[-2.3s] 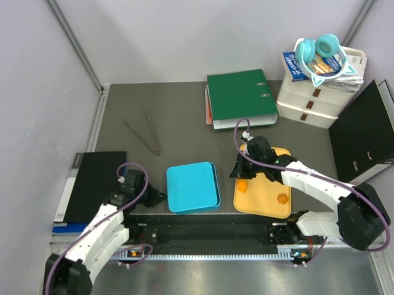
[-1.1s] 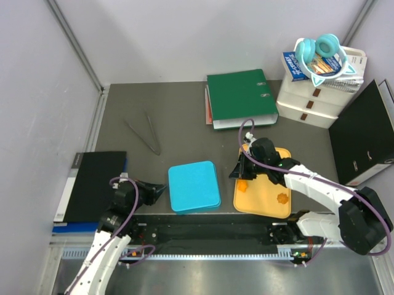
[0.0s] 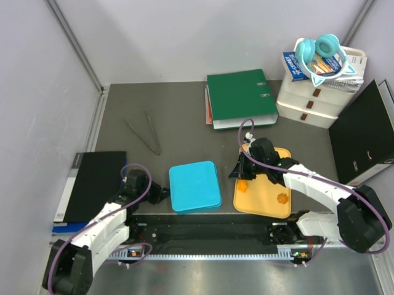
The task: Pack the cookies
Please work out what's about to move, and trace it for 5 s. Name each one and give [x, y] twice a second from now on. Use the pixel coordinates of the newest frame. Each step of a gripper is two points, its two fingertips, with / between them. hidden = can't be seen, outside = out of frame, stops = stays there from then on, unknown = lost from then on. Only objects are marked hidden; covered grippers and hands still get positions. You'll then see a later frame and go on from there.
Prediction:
robot's left gripper: [171, 191]/[171, 191] [165, 182]/[165, 182] [169, 174]/[169, 174] [170, 170]/[170, 170] [170, 168]/[170, 168] [171, 166]/[171, 166] [162, 160]/[162, 160] [163, 187]/[163, 187] [168, 193]/[168, 193] [171, 195]/[171, 195] [173, 193]/[173, 193]

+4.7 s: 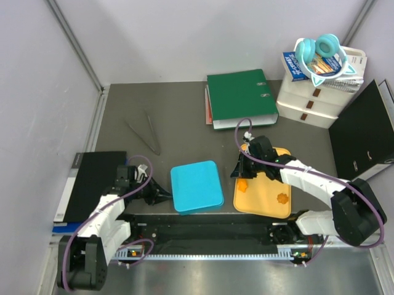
robot's left gripper: [173, 196]/[173, 196] [173, 190]/[173, 190] [174, 185]/[174, 185] [174, 182]/[174, 182] [175, 181]/[175, 181] [175, 180]/[175, 180] [176, 179]/[176, 179] [177, 178]/[177, 178] [177, 173]/[178, 172] [175, 175]/[175, 175] [176, 176]/[176, 176]
robot's right gripper: [231, 176]/[231, 176] [231, 176]/[231, 176] [231, 176]/[231, 176] [221, 166]/[221, 166] [215, 174]/[215, 174] [218, 177]/[218, 177] [217, 175]/[217, 175] [210, 172]/[210, 172] [213, 172]/[213, 173] [215, 174]/[216, 174] [216, 174]/[217, 175]

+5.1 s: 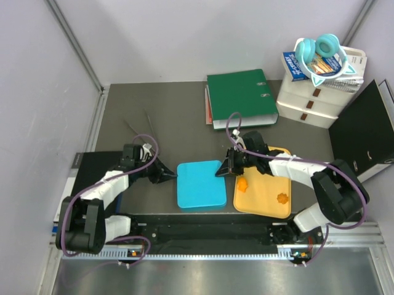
robot's left gripper: [177, 176]/[177, 175] [179, 172]/[179, 171] [173, 172]/[173, 172] [176, 182]/[176, 182] [179, 183]/[179, 183] [180, 180]/[180, 180] [181, 178]/[181, 178] [181, 178]/[181, 178] [181, 177]/[181, 177] [177, 175]/[177, 175] [175, 178]/[175, 178]
robot's right gripper: [217, 175]/[217, 175] [217, 175]/[217, 175] [217, 175]/[217, 175] [217, 175]/[218, 175] [218, 174]/[218, 174] [218, 174]/[218, 174] [218, 172]/[219, 173] [219, 171]/[222, 171] [218, 169]/[221, 169] [236, 162]/[236, 162] [239, 181]/[239, 181]

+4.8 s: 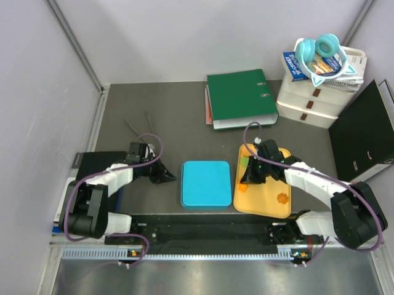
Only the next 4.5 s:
robot's left gripper: [175, 178]/[175, 178] [176, 178]/[176, 178] [176, 179]/[176, 179] [176, 179]/[176, 179] [176, 180]/[176, 180] [169, 169]/[169, 169] [179, 164]/[179, 164] [189, 176]/[189, 176] [186, 189]/[186, 189] [186, 163]/[191, 160]
robot's right gripper: [241, 182]/[241, 182] [234, 183]/[234, 183] [230, 179]/[230, 179] [228, 176]/[228, 176] [227, 171]/[227, 171] [216, 167]/[216, 167] [210, 172]/[210, 172] [209, 172]/[209, 172] [209, 173]/[209, 173] [208, 166]/[214, 168]

